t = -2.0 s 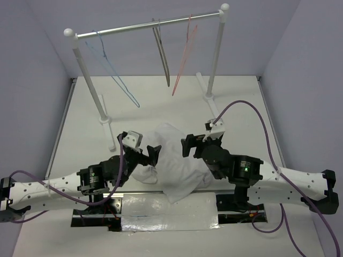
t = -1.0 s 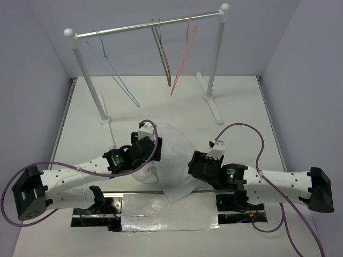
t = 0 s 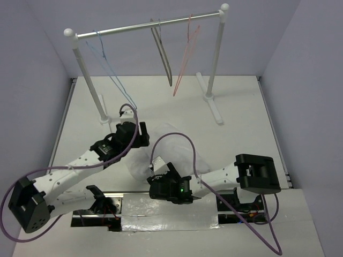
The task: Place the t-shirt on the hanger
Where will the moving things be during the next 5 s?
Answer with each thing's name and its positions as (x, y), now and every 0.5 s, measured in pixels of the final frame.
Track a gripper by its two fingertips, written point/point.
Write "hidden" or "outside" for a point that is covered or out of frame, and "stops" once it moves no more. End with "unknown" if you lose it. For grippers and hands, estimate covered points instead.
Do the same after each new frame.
white t-shirt: (171, 162) (171, 160) (173, 158) (182, 156) (189, 156) stops
robot's left gripper: (134, 137)/(149, 136) (130, 140)/(144, 139) (139, 151)/(153, 155) (144, 158)/(157, 164) (146, 162)/(157, 167) (152, 165)/(152, 165) (151, 160)/(151, 160) (151, 160)/(151, 160) (160, 144)/(160, 144) (151, 153)/(161, 155) (150, 171)/(161, 175)
robot's right gripper: (157, 181)/(170, 172) (169, 169)/(169, 169) (209, 143)/(209, 143) (237, 131)/(245, 138) (215, 131)/(226, 134) (188, 146)/(199, 144) (168, 163)/(178, 156) (163, 162)/(168, 159) (182, 153)/(182, 153) (191, 158)/(191, 158) (191, 156)/(191, 156)

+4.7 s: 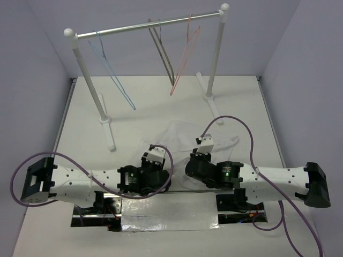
robot's left gripper: (151, 161)/(159, 164) (149, 170)/(161, 175) (151, 168)/(162, 175) (152, 164)/(152, 165) (162, 185)/(163, 185) (149, 149)/(158, 152) (152, 152)/(162, 156) (153, 149)/(162, 151) (155, 147)/(164, 149) (156, 146)/(156, 146) (147, 151)/(147, 151)
robot's right gripper: (191, 158)/(191, 158) (191, 156)/(191, 156) (191, 155)/(191, 155) (194, 156)/(194, 156) (190, 168)/(190, 168) (184, 166)/(184, 166) (188, 156)/(188, 156) (189, 157)/(189, 157) (190, 157)/(190, 157) (193, 155)/(193, 155) (197, 144)/(197, 144)

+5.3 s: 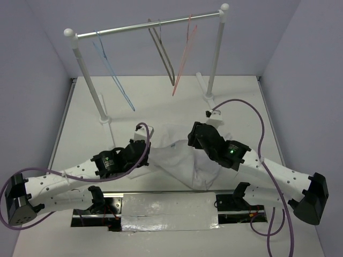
white t-shirt: (185, 157) (185, 156) (185, 156) (185, 156) (185, 156) (185, 156) (185, 156) (184, 156) (182, 156) (178, 152) (175, 149)
pink wire hanger: (185, 54) (187, 54) (186, 54) (187, 55) (189, 55) (192, 54) (196, 69) (197, 92) (185, 144) (185, 147) (180, 157)
robot's left gripper: (148, 151)/(148, 151) (148, 153)/(148, 153) (148, 153)/(148, 153) (148, 153)/(148, 153) (148, 153)/(148, 153) (148, 153)/(148, 153) (148, 153)/(148, 153) (149, 153)/(149, 153) (151, 140)/(151, 140) (142, 133)/(142, 133) (139, 132)/(139, 132)
robot's right gripper: (189, 135)/(198, 136) (184, 88)/(199, 91) (176, 64)/(191, 68) (180, 63)/(192, 66) (182, 66)/(186, 67) (189, 64)/(189, 64) (202, 54)/(202, 54) (201, 102)/(202, 102) (193, 154)/(193, 154) (194, 161)/(194, 161) (190, 169)/(190, 169)

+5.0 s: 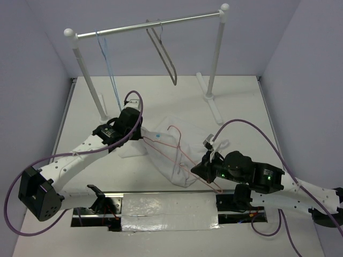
white t-shirt: (175, 149) (174, 149) (169, 149) (163, 147) (161, 145) (158, 147) (157, 155) (159, 165) (157, 171) (153, 175) (150, 180)
pink wire hanger: (180, 157) (170, 158) (169, 156) (171, 155) (177, 154) (178, 156) (175, 163) (171, 171) (169, 175) (163, 176) (156, 174)
robot's left gripper: (139, 132)/(139, 132) (147, 133)/(147, 133) (161, 139)/(161, 139) (171, 142)/(177, 147) (149, 127)/(166, 142) (156, 127)/(167, 144) (164, 142)/(169, 160) (165, 162)/(165, 167) (164, 166)/(165, 174) (155, 169)/(155, 170) (150, 172)/(150, 173)
robot's right gripper: (190, 169)/(190, 169) (180, 168)/(180, 168) (172, 167)/(172, 167) (175, 168)/(175, 167) (186, 163)/(186, 163) (183, 168)/(183, 168) (183, 173)/(183, 173) (182, 178)/(182, 178) (181, 179)/(181, 179) (184, 177)/(185, 166) (191, 159)/(195, 153)

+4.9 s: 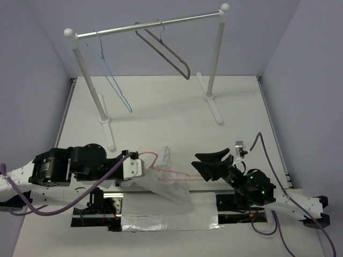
white t-shirt: (149, 180) (152, 180) (153, 180) (155, 179) (162, 178) (170, 175) (175, 187) (178, 193) stops
pink wire hanger: (155, 173) (160, 176) (161, 173) (162, 169) (163, 160) (165, 160) (170, 180) (176, 192) (178, 194) (178, 190) (178, 190)
robot's left gripper: (148, 170)/(148, 171) (154, 172)/(154, 173) (159, 172)/(159, 173) (157, 166)/(157, 167) (154, 156)/(155, 157) (155, 158)/(155, 159) (169, 181)/(169, 182) (176, 190)/(176, 191) (178, 192)/(178, 193) (176, 189)/(176, 189) (178, 189)/(178, 190)
robot's right gripper: (191, 161)/(194, 154) (181, 162)/(187, 159) (174, 172)/(178, 168) (181, 168)/(181, 168) (204, 154)/(204, 154) (210, 148)/(210, 148) (200, 164)/(203, 159) (188, 174)/(191, 160) (171, 172)/(174, 158) (191, 170)/(193, 154) (176, 172)/(178, 162)

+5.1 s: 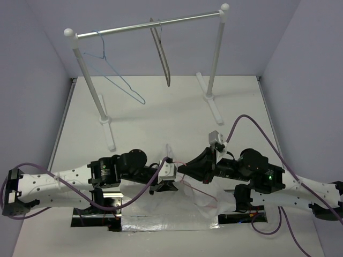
white t-shirt: (178, 192) (182, 189) (187, 187) (189, 182) (189, 179) (189, 176) (191, 169) (189, 170) (187, 174) (181, 178) (176, 180)
pink wire hanger: (178, 190) (186, 183) (197, 179) (205, 174) (208, 171) (210, 167) (212, 154) (192, 149) (179, 156) (168, 164) (166, 167)
robot's left gripper: (178, 188)/(178, 189) (163, 158)/(166, 169) (146, 149)/(154, 158) (140, 152)/(149, 162) (145, 154)/(154, 164) (136, 144)/(136, 144) (127, 140)/(127, 140) (106, 122)/(122, 127) (144, 133)/(154, 149) (154, 144)/(158, 161) (158, 164)/(158, 164)
robot's right gripper: (176, 167)/(176, 167) (191, 158)/(191, 158) (203, 152)/(203, 152) (215, 145)/(215, 145) (219, 145)/(219, 145) (224, 143)/(224, 143) (221, 127)/(221, 127) (189, 123)/(189, 123) (171, 136)/(171, 136) (160, 138)/(160, 138) (156, 141)/(157, 138)

